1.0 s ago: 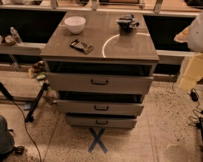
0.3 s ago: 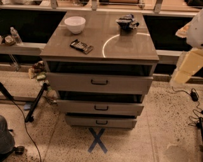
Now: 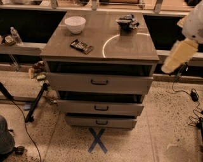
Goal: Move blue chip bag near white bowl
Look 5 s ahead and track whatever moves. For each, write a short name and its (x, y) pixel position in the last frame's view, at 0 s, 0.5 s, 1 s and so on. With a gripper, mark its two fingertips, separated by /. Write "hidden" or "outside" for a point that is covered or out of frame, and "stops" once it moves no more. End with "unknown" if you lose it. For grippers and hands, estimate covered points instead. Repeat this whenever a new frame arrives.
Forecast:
blue chip bag: (128, 22) (128, 22) (128, 22) (128, 22) (128, 22) (128, 22) (128, 22) (128, 22) (128, 22) (127, 22) (119, 22)
robot gripper: (165, 71)/(178, 24) (149, 54)/(171, 15) (143, 48)/(167, 11) (139, 42)/(162, 8) (127, 32)/(149, 6) (120, 26)/(141, 6) (116, 27)/(136, 9) (116, 28)/(135, 12) (116, 28)/(134, 12) (117, 22)/(124, 17) (115, 19)/(118, 16)

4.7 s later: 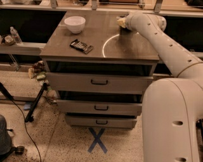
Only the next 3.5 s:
blue chip bag: (127, 22) (116, 22) (108, 21) (100, 20) (96, 19) (95, 24) (93, 30) (93, 30)
robot gripper: (118, 22)/(122, 18) (113, 18)/(117, 15) (107, 15)/(110, 13) (100, 13)/(103, 11) (95, 12)/(98, 10) (89, 13)/(98, 8) (81, 16)/(99, 4) (88, 16)/(108, 4)

